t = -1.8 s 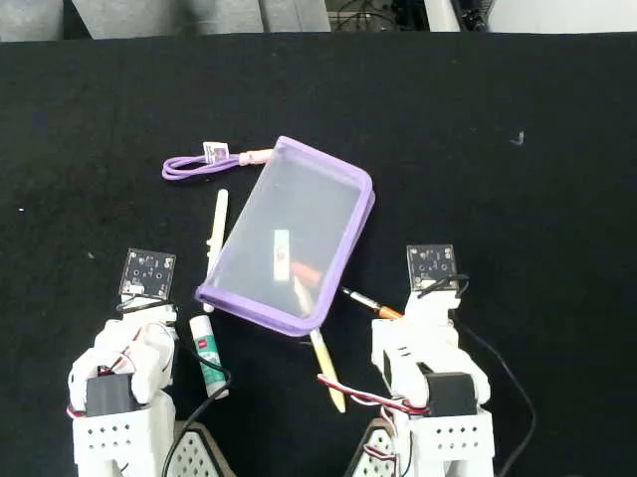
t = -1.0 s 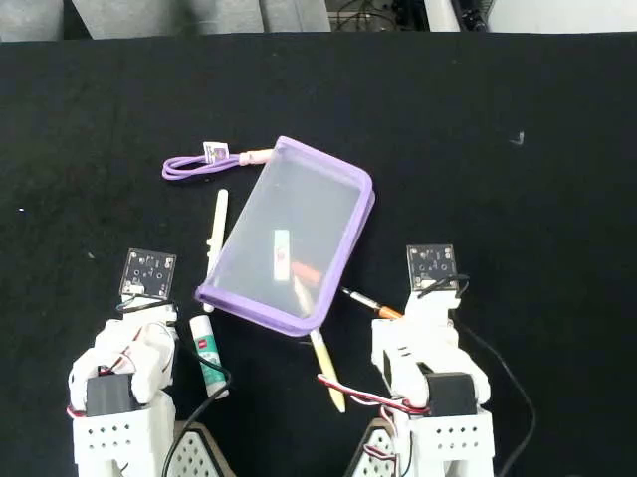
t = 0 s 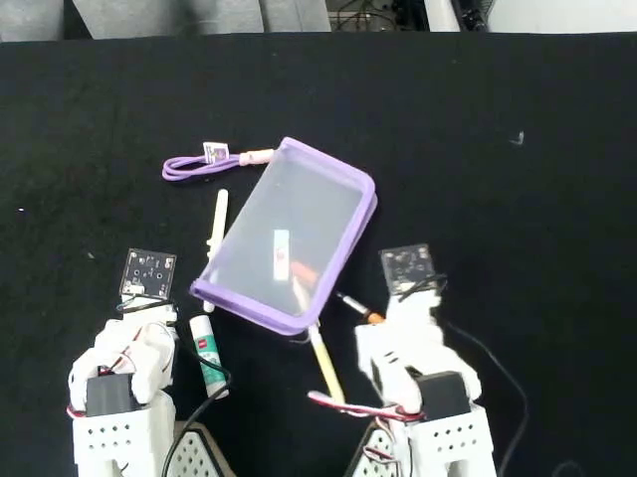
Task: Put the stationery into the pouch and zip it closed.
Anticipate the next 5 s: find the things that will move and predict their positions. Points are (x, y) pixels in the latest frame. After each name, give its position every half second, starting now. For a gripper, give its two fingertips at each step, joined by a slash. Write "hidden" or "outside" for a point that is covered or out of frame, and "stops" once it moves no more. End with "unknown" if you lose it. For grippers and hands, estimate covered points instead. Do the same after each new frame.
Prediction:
purple mesh zipper pouch: (287, 236) (274, 232) (266, 230) (266, 230) (266, 231) stops
orange and black marker: (343, 298) (354, 324) (359, 339) stops
right gripper: (402, 301)/(412, 299) (395, 229)/(440, 213) (317, 170)/(374, 139) (204, 167)/(245, 128) (203, 201)/(239, 163) (210, 200)/(242, 165) (209, 185)/(239, 153) (209, 175)/(235, 147) (211, 175)/(234, 148) (213, 178)/(234, 149) (216, 181)/(235, 150)

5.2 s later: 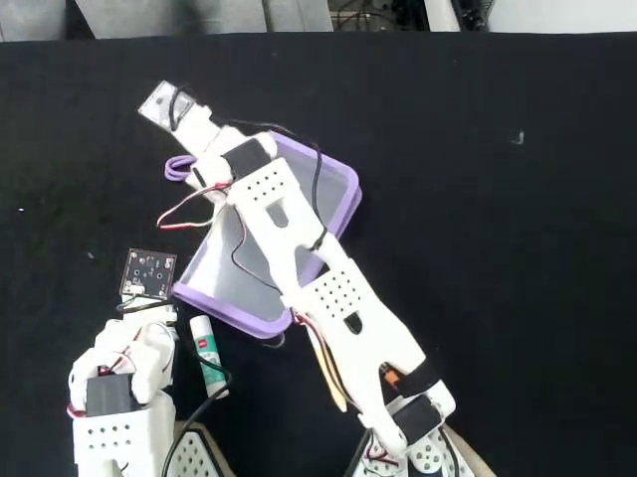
purple mesh zipper pouch: (270, 235) (271, 236) (304, 264) (307, 266) (309, 265) (309, 261) (313, 267) (313, 239) (304, 194) (298, 176) (300, 181)
orange and black marker: (358, 339) (358, 341) (358, 341) (358, 341) (358, 341) (358, 341) (358, 341) (365, 337) (369, 331) stops
right gripper: (218, 178)/(239, 146) (251, 175)/(267, 146) (260, 192)/(268, 164) (284, 173)/(293, 150) (281, 171)/(289, 150) (272, 169)/(276, 155) (271, 166)/(274, 156) (266, 97)/(271, 87) (241, 46)/(249, 36) (220, 57)/(230, 46) (216, 60)/(227, 49)

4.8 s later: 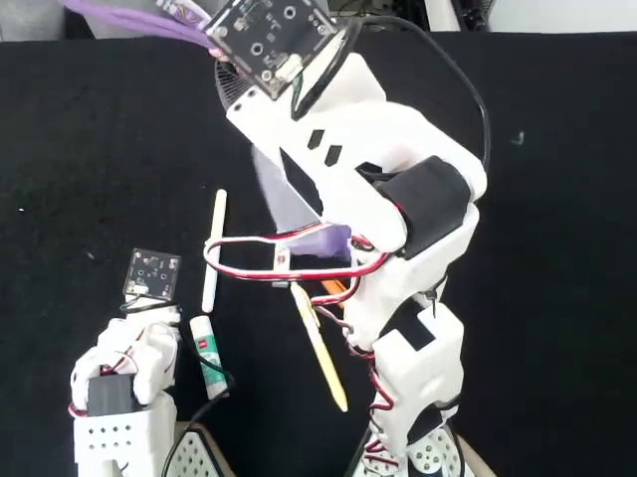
purple mesh zipper pouch: (305, 179) (294, 183) (275, 189) (255, 180) (256, 179) (261, 183) (266, 188) (271, 196) (270, 197) (269, 201) (266, 208)
left gripper: (150, 306)/(158, 308) (172, 303)/(180, 305) (143, 236)/(151, 236) (114, 196)/(122, 195) (142, 185)/(164, 188) (183, 177)/(222, 186) (176, 173)/(220, 174) (138, 171)/(177, 157) (185, 181)/(236, 185) (219, 186)/(277, 203) (201, 172)/(249, 185)
right gripper: (218, 58)/(229, 47) (214, 63)/(225, 52) (201, 71)/(212, 58) (175, 62)/(187, 50) (163, 71)/(175, 59) (155, 85)/(167, 73) (152, 93)/(165, 81) (151, 98)/(166, 84) (152, 92)/(167, 78) (153, 86)/(168, 74) (160, 80)/(175, 68)

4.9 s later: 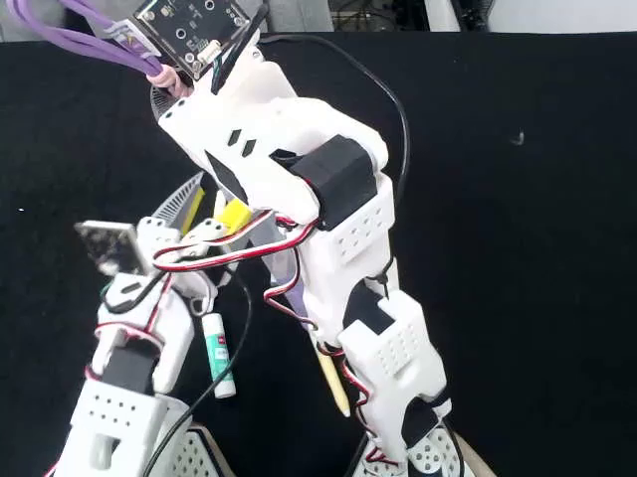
purple mesh zipper pouch: (271, 209) (247, 204) (223, 200) (201, 194) (181, 187) (161, 181) (149, 175) (148, 173) (152, 181) (164, 192) (200, 200)
left gripper: (203, 172)/(253, 187) (193, 173)/(234, 180) (183, 173)/(215, 173) (168, 172)/(194, 166) (145, 166)/(171, 160) (121, 160)/(147, 154) (107, 156)/(132, 149) (108, 155)/(132, 148) (114, 159)/(138, 153) (122, 164)/(146, 157) (170, 169)/(194, 165)
right gripper: (153, 86)/(168, 74) (187, 57)/(204, 45) (221, 27)/(240, 17) (257, 8)/(281, 0) (295, 5)/(329, 0) (333, 2)/(377, 0) (361, 35)/(417, 19) (359, 123)/(423, 76) (323, 218)/(373, 167) (325, 314)/(359, 282) (332, 315)/(355, 294)

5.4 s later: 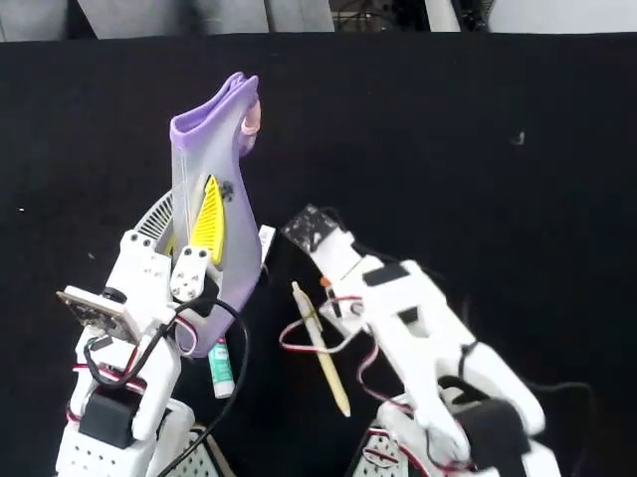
purple mesh zipper pouch: (214, 214) (212, 214) (222, 216) (253, 228) (284, 231) (259, 212) (260, 212) (258, 210) (252, 202) (255, 196) (257, 193)
orange and black marker: (370, 329) (369, 310) (412, 139) (422, 95) (381, 106) (354, 115) (368, 111) (334, 129) (288, 146) (277, 152) (275, 150)
left gripper: (189, 177)/(212, 175) (189, 177)/(212, 175) (200, 180)/(222, 180) (237, 191)/(258, 195) (282, 213)/(299, 226) (259, 192)/(277, 206) (259, 192)/(277, 206) (257, 191)/(276, 204) (249, 185)/(271, 196) (242, 184)/(268, 194) (240, 182)/(266, 193)
right gripper: (340, 306)/(351, 296) (340, 288)/(351, 279) (389, 108)/(417, 101) (414, 55)/(454, 53) (387, 73)/(422, 74) (362, 97)/(395, 84) (375, 89)/(406, 79) (332, 103)/(368, 96) (293, 96)/(326, 94) (263, 117)/(333, 84) (300, 119)/(381, 66)

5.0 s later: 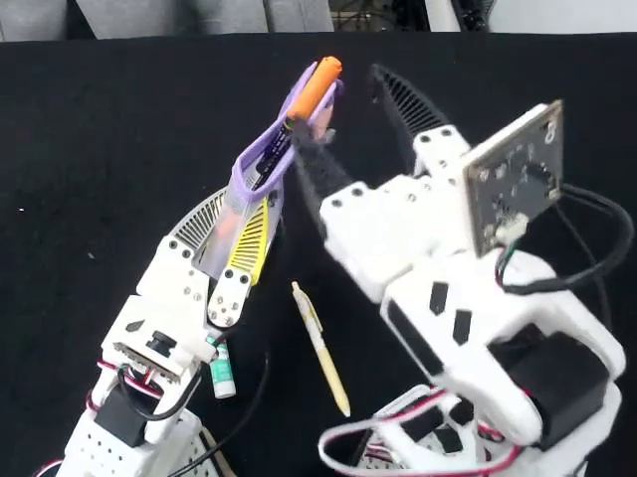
purple mesh zipper pouch: (257, 194) (259, 187) (283, 192) (293, 198) (296, 202) stops
orange and black marker: (276, 150) (269, 144) (288, 156) (298, 165) (302, 168) stops
left gripper: (241, 182)/(267, 193) (231, 182)/(262, 191) (242, 197)/(282, 200) (248, 205)/(291, 208) (250, 208)/(296, 212) stops
right gripper: (294, 119)/(374, 67) (392, 113)/(478, 58) (402, 192)/(479, 137) (386, 202)/(459, 161) (361, 197)/(427, 164) (350, 196)/(413, 165) (349, 195)/(412, 168) (350, 193)/(404, 174) (357, 187)/(388, 182) (371, 174)/(397, 171) (389, 159)/(430, 156)

